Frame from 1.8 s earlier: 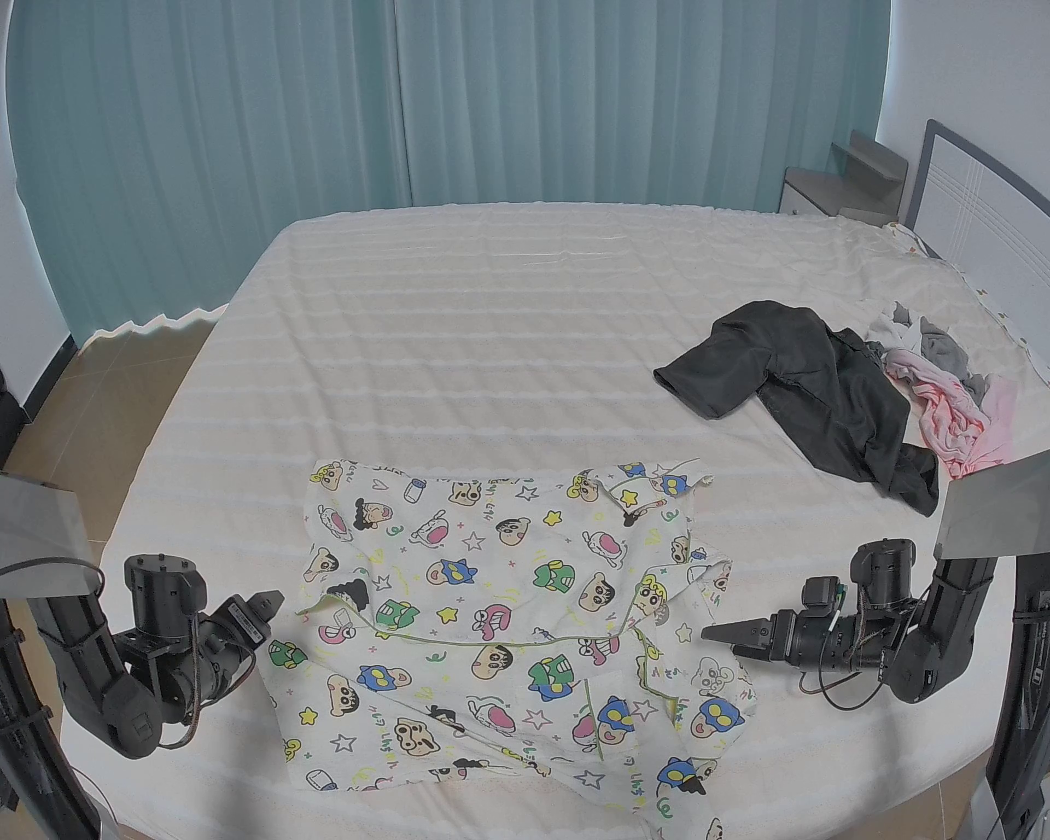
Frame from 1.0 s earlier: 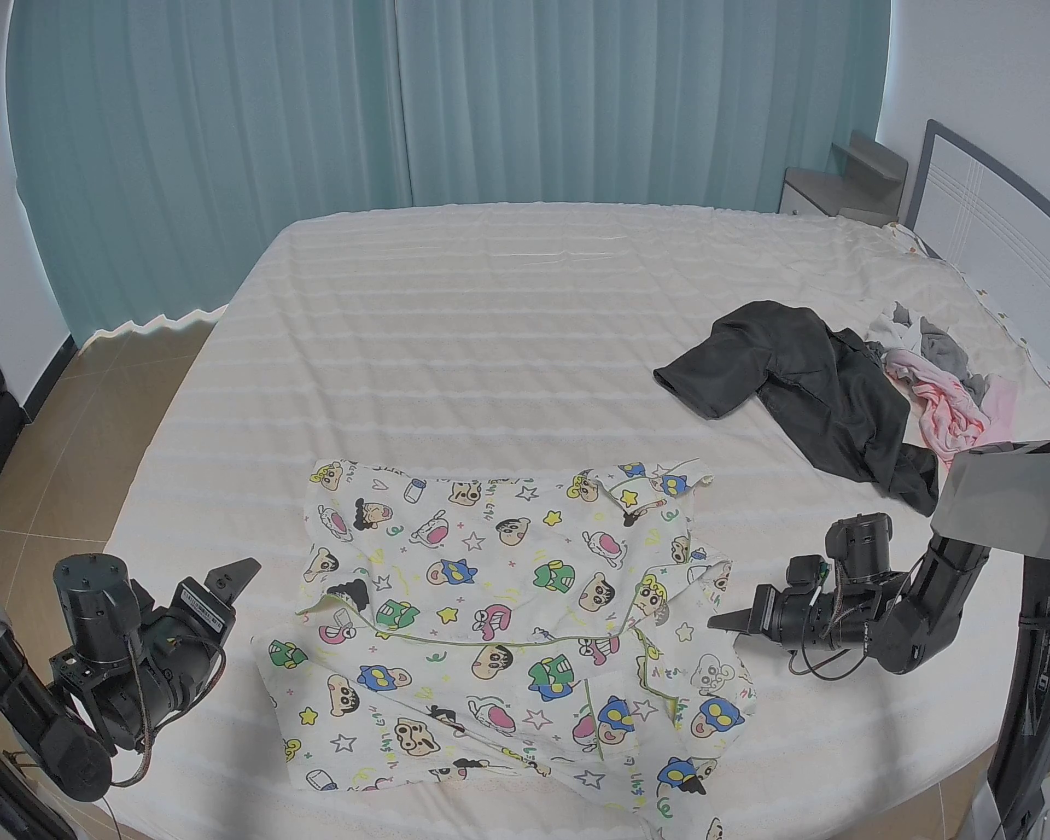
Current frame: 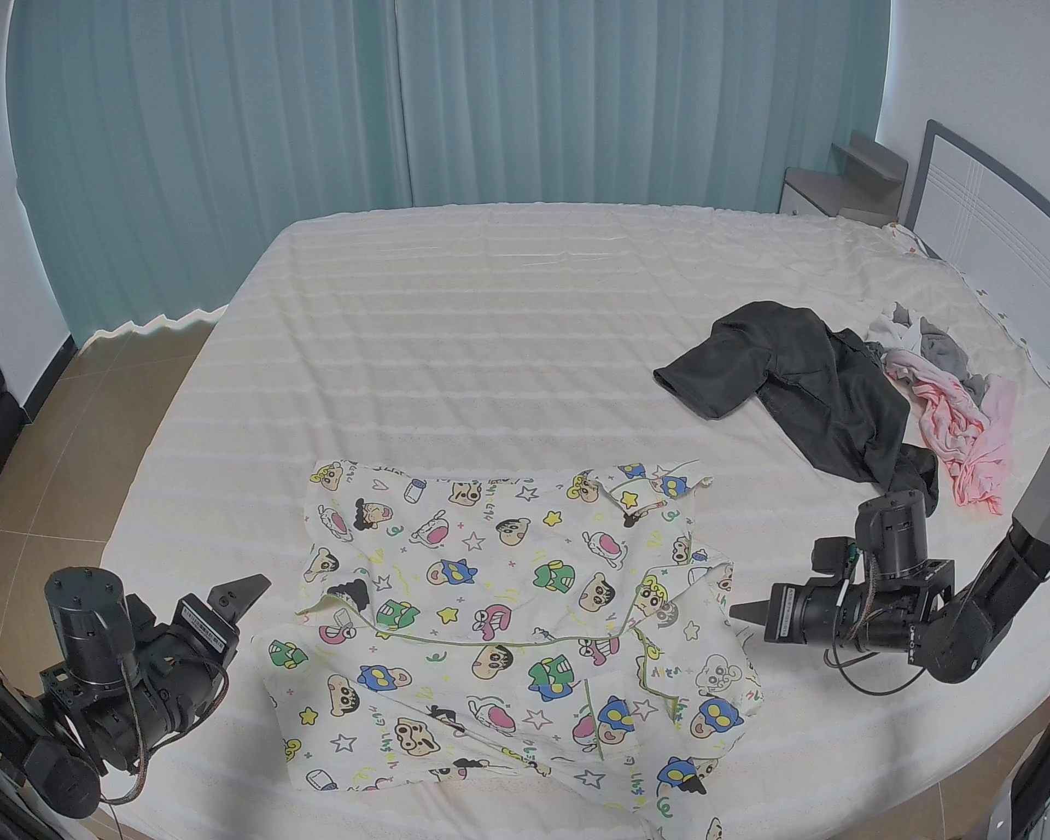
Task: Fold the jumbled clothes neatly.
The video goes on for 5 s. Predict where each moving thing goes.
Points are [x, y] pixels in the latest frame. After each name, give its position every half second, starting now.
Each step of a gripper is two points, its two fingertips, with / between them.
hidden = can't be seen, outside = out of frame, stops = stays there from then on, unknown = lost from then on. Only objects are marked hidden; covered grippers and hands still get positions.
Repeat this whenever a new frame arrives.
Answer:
robot's right gripper: [732, 601]/[741, 602] [711, 594]/[762, 615] [677, 599]/[727, 626] [645, 614]/[700, 638] [588, 625]/[649, 643] [624, 620]/[684, 645] [683, 602]/[735, 634] [682, 595]/[735, 627] [675, 593]/[720, 620] [704, 605]/[706, 607] [743, 590]/[745, 592]

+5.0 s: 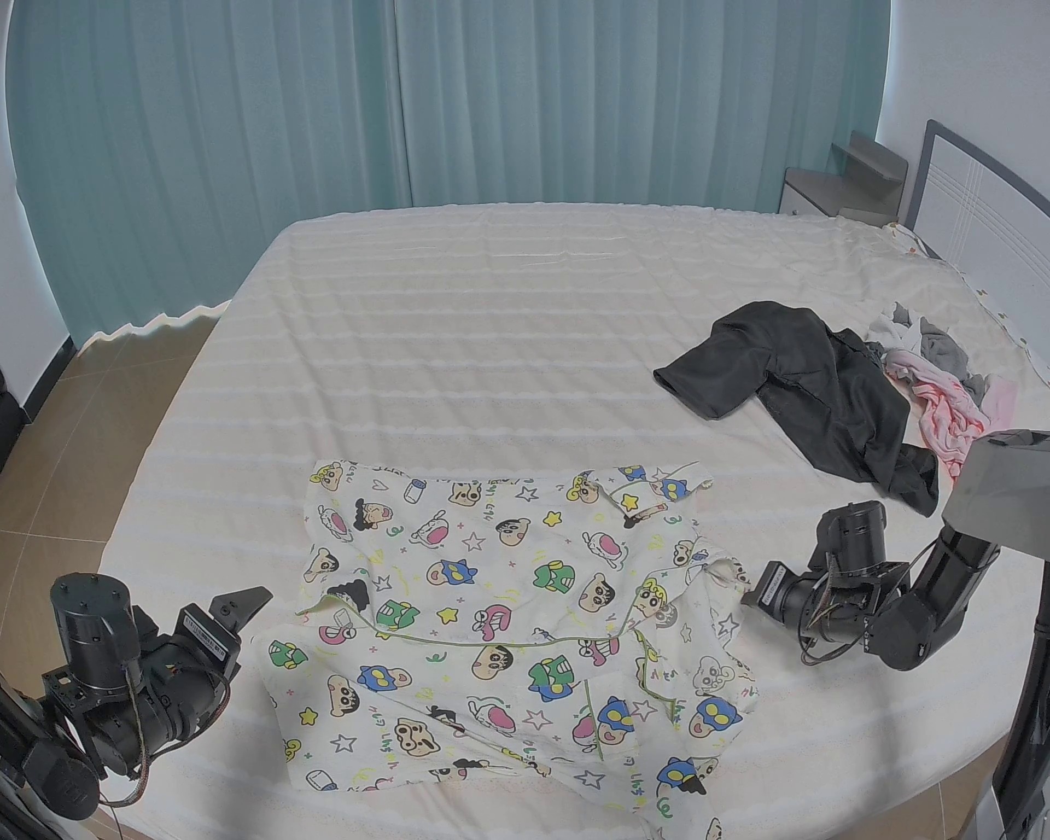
white cartoon-print shirt: [512, 630] [517, 630] [521, 630] [525, 630] [525, 630] [527, 631] [532, 632] stops
robot's right gripper: [743, 590]/[745, 592] [791, 572]/[793, 574] [804, 572]/[806, 573] [776, 579]/[823, 608] [743, 633]/[793, 659] [742, 642]/[762, 651] [786, 638]/[788, 640] [828, 626]/[830, 627] [848, 621]/[851, 621] [851, 610]/[853, 611] [777, 512]/[825, 540]

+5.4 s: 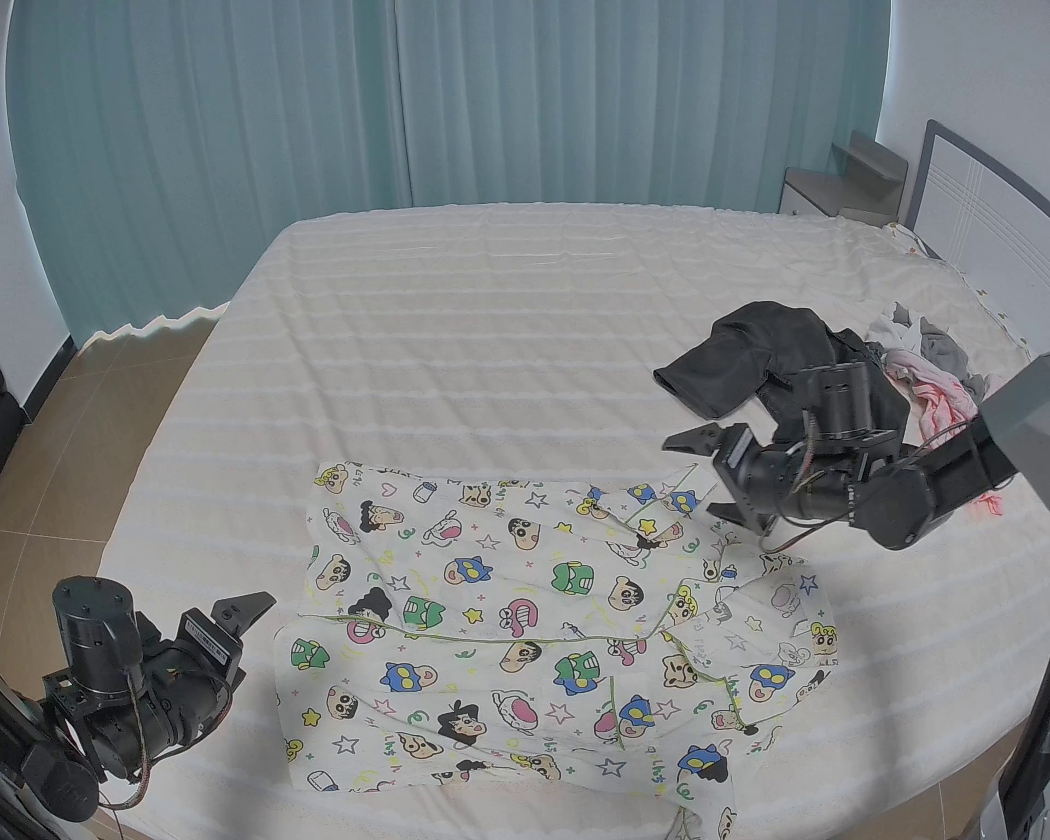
robot's left gripper: [240, 670]/[266, 600] [241, 669]/[262, 595] [242, 670]/[263, 596] [243, 672]/[265, 599] [243, 673]/[266, 600] [243, 674]/[266, 601] [250, 653]/[288, 591] [278, 533]/[336, 489] [282, 516]/[337, 490] [303, 523]/[352, 498] [315, 515]/[317, 514]
robot's right gripper: [664, 438]/[707, 498] [593, 488]/[642, 542] [599, 495]/[652, 541] [599, 441]/[649, 487] [605, 377]/[653, 422] [613, 381]/[663, 426] [657, 449]/[711, 497] [712, 447]/[760, 496] [709, 485]/[761, 525] [706, 488]/[758, 528] [705, 494]/[757, 532]

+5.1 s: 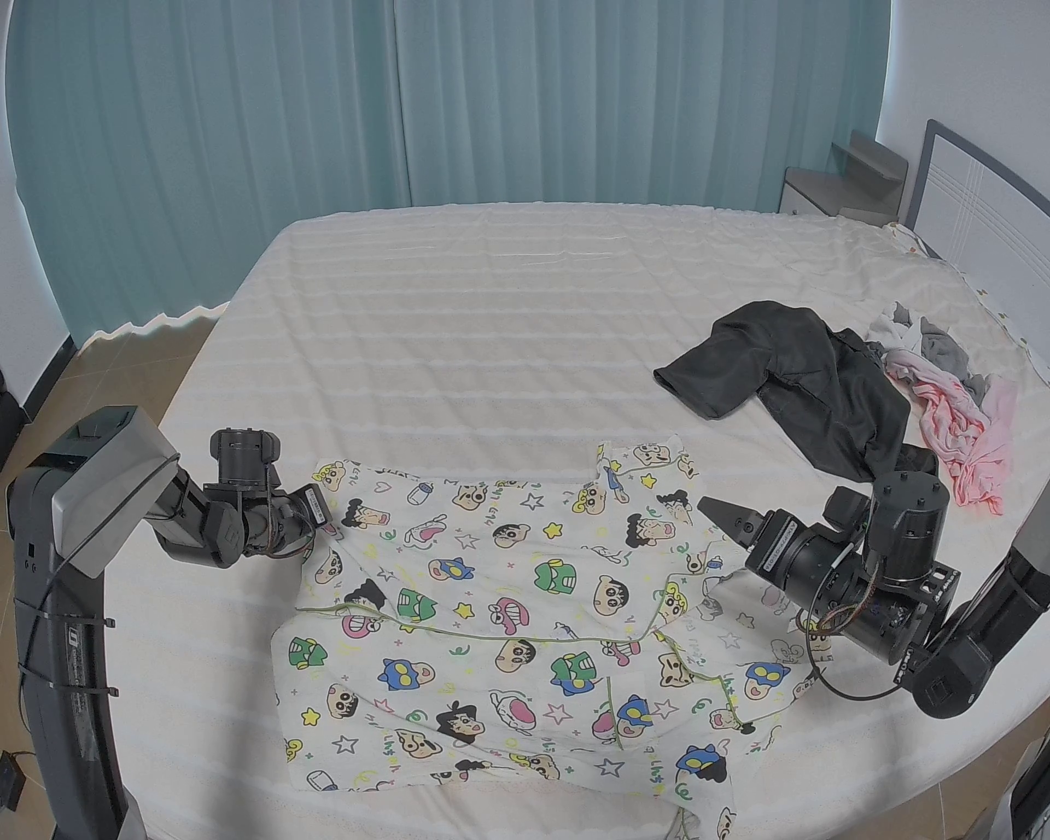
white cartoon-print shirt: [535, 628] [532, 627] [532, 627] [532, 624] [533, 596] [535, 567] [536, 541] stops
robot's left gripper: [311, 511]/[314, 510] [296, 506]/[311, 497] [268, 537]/[323, 506] [272, 629]/[331, 593] [281, 717]/[334, 670] [286, 715]/[345, 670] [302, 676]/[358, 631] [326, 653]/[347, 635] [306, 654]/[308, 652] [286, 679]/[288, 677] [278, 674]/[281, 673]
robot's right gripper: [705, 493]/[757, 532] [706, 494]/[758, 532] [708, 491]/[759, 530] [702, 502]/[755, 539] [695, 521]/[750, 555] [694, 529]/[749, 561] [694, 525]/[750, 554] [694, 526]/[750, 555] [697, 536]/[754, 562] [712, 610]/[773, 623] [680, 722]/[745, 712]

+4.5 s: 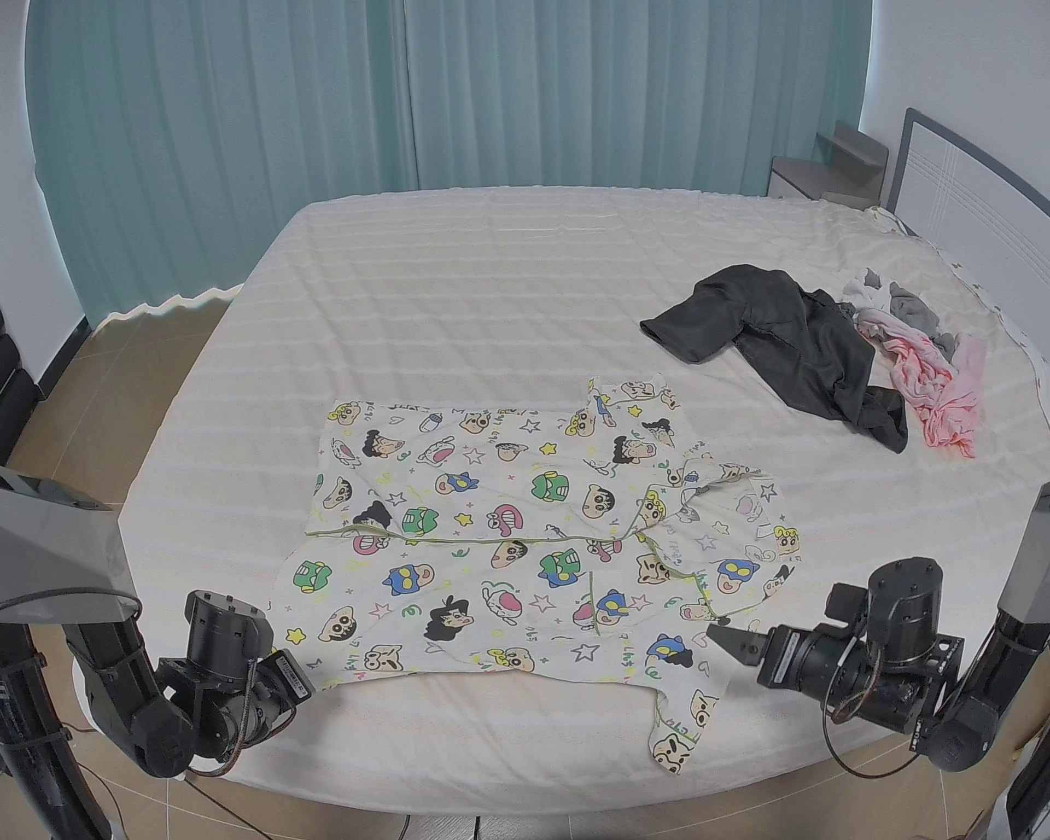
robot's left gripper: [285, 679]/[288, 677] [277, 674]/[280, 672] [273, 672]/[276, 670] [273, 673]/[275, 671] [268, 676]/[271, 674] [265, 672]/[268, 670] [265, 672]/[267, 671] [264, 673]/[266, 671] [263, 674]/[266, 672] [275, 680]/[277, 678] [277, 680]/[280, 678]
robot's right gripper: [712, 618]/[774, 630] [675, 726]/[740, 716] [644, 743]/[716, 723] [677, 730]/[681, 729] [723, 694]/[727, 693] [751, 686]/[754, 684] [716, 699]/[793, 661] [742, 690]/[808, 670] [718, 672]/[778, 677] [689, 689]/[751, 694] [678, 674]/[740, 687]

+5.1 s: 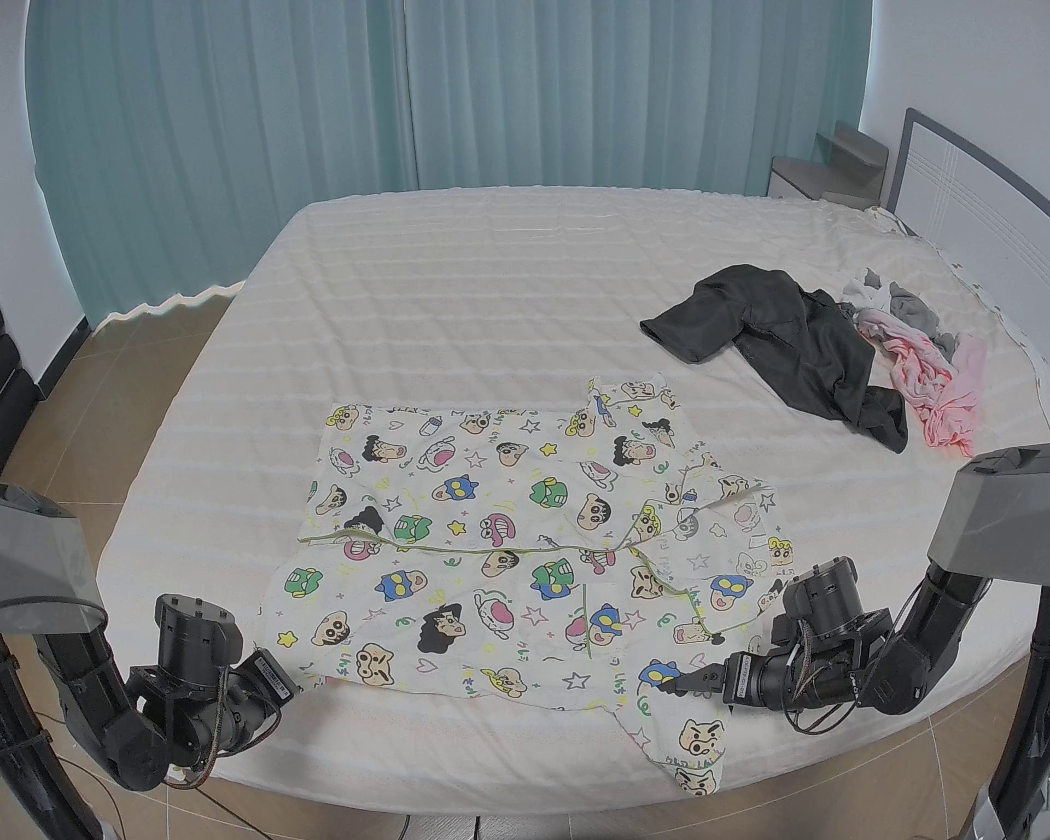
robot's left gripper: [278, 682]/[281, 680] [285, 686]/[288, 684] [287, 688]/[289, 685] [287, 679]/[289, 677] [282, 666]/[285, 663] [284, 680]/[286, 678] [288, 697]/[291, 695] [278, 709]/[302, 690] [257, 702]/[306, 659] [284, 699]/[298, 637] [268, 689]/[275, 624]
robot's right gripper: [679, 676]/[741, 689] [700, 671]/[711, 675] [723, 667]/[726, 668] [746, 660]/[749, 661] [759, 650]/[762, 651] [763, 663]/[765, 663] [742, 664]/[794, 671] [753, 631]/[812, 644] [775, 581]/[830, 602] [758, 500]/[810, 526] [747, 526]/[776, 539]

